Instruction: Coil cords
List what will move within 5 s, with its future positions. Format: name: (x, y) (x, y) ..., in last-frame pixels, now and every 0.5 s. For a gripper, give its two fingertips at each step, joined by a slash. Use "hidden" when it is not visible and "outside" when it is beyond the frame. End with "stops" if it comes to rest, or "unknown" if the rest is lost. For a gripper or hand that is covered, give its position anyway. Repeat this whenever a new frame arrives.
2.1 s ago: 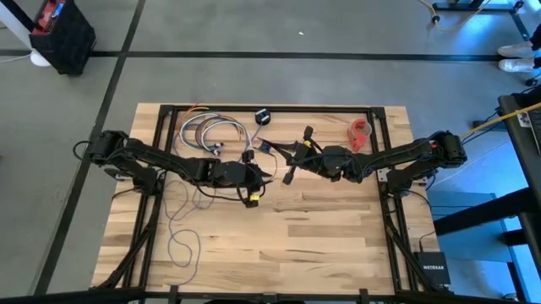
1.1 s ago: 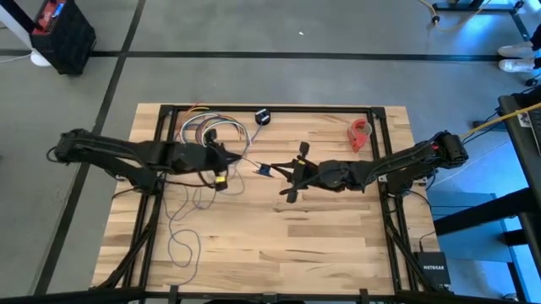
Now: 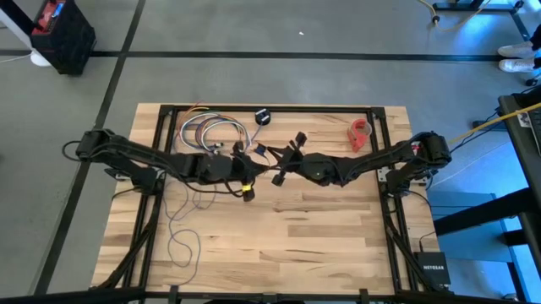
robot's left gripper: (268, 168)/(269, 168) (266, 175)/(267, 175) (266, 182)/(266, 186) (257, 172)/(259, 180) (260, 181)/(261, 190) (254, 168)/(256, 176) (262, 158)/(264, 165) (269, 156)/(271, 162) (271, 157)/(271, 160) (255, 150)/(255, 150) (231, 137)/(231, 137)

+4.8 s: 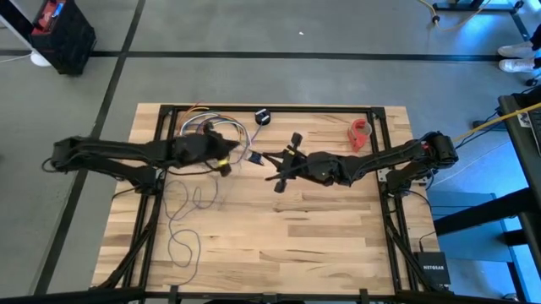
blue cord spool: (255, 158) (255, 152) (255, 146) stops
robot's left gripper: (239, 143)/(239, 143) (231, 144)/(231, 144) (260, 161)/(260, 161) (270, 169)/(270, 169) (269, 171)/(269, 171) (261, 167)/(262, 175) (264, 162)/(265, 173) (244, 177)/(243, 186) (226, 150)/(228, 159) (242, 148)/(244, 158) (243, 144)/(245, 152)
robot's right gripper: (262, 155)/(262, 154) (266, 148)/(266, 148) (263, 143)/(264, 143) (262, 143)/(262, 142) (264, 142)/(264, 142) stops

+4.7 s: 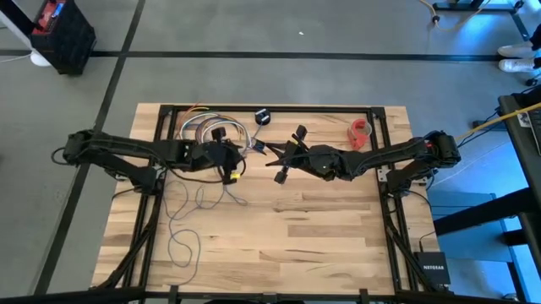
robot's left gripper: (243, 147)/(245, 156) (243, 142)/(245, 150) (244, 145)/(245, 146) (232, 135)/(232, 135) (247, 153)/(247, 153) (264, 163)/(264, 163) (263, 164)/(263, 164) (261, 160)/(262, 161) (241, 145)/(241, 145) (247, 156)/(248, 156) (263, 160)/(263, 161)
robot's right gripper: (266, 144)/(266, 144) (266, 144)/(266, 144) (266, 144)/(266, 144) (266, 145)/(266, 145) (263, 140)/(263, 140) (258, 141)/(258, 141) (265, 137)/(265, 136) (268, 141)/(268, 140) (273, 156)/(273, 156) (268, 149)/(268, 149) (264, 146)/(265, 146)

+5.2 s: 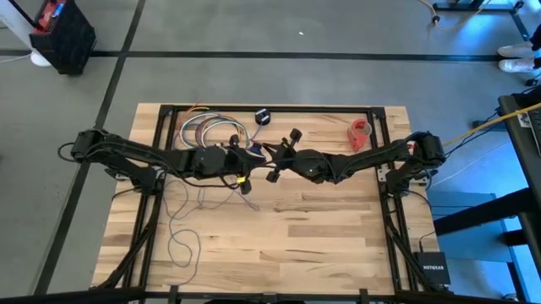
blue cord spool: (255, 148) (257, 148) (261, 145) (268, 145) (271, 153) (269, 154) (265, 154) (264, 153) (260, 152) stops
robot's left gripper: (266, 161)/(266, 162) (266, 162)/(266, 162) (265, 164)/(265, 164) (264, 164)/(265, 164) (260, 157)/(260, 157) (241, 145)/(241, 145) (246, 155)/(246, 155) (268, 164)/(268, 164) stops
robot's right gripper: (263, 143)/(263, 143) (258, 139)/(259, 138) (264, 133)/(264, 133) (268, 131)/(269, 130) (269, 140)/(269, 140) (271, 156)/(272, 156) (268, 146)/(268, 146) (266, 146)/(266, 145) (261, 145)/(262, 145) (254, 142)/(254, 142) (255, 135)/(255, 134)

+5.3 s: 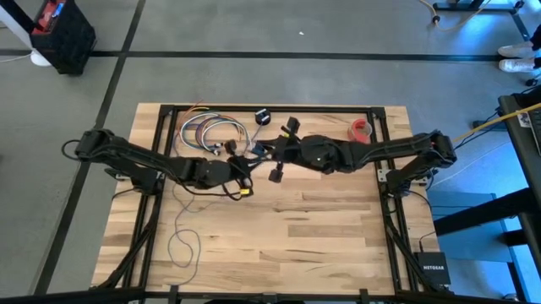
blue cord spool: (259, 149) (261, 158) (259, 154) (254, 151) (253, 150) (253, 149) (260, 141) (269, 135) (275, 132) (278, 132) (278, 137)
robot's left gripper: (261, 160)/(261, 160) (240, 150)/(240, 150) (248, 157)/(248, 157) (262, 162)/(262, 163) (266, 165)/(266, 165) (265, 163)/(265, 164) (264, 165)/(264, 165) (261, 167)/(261, 167) (255, 170)/(255, 170) (254, 169)/(255, 173) (246, 166)/(248, 176)
robot's right gripper: (257, 144)/(257, 143) (265, 155)/(265, 155) (262, 147)/(263, 146) (261, 143)/(261, 143) (256, 142)/(256, 142) (255, 139)/(255, 139) (260, 134)/(260, 133) (266, 127)/(267, 127) (274, 122)/(274, 121) (275, 122)/(275, 122) (274, 132)/(274, 132)

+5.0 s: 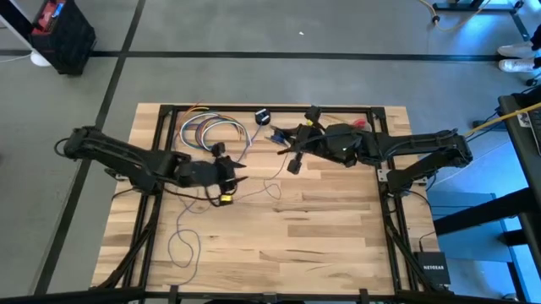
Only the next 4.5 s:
blue cord spool: (278, 137) (267, 158) (261, 162) (257, 168) (256, 172) (257, 172) (256, 173) (256, 173) (258, 168) (265, 151)
robot's left gripper: (246, 166)/(248, 176) (251, 166)/(252, 175) (247, 162)/(249, 171) (249, 170)/(250, 179) (251, 175)/(251, 176) (251, 176)/(251, 176) (250, 177)/(250, 177) (250, 179)/(250, 179) (250, 176)/(251, 179) (252, 171)/(253, 181)
robot's right gripper: (274, 132)/(274, 132) (262, 158)/(262, 157) (259, 160)/(260, 159) (254, 165)/(254, 165) (253, 170)/(253, 169) (273, 166)/(273, 159) (262, 169)/(263, 162) (257, 170)/(257, 164) (259, 165)/(259, 165) (276, 140)/(276, 140)

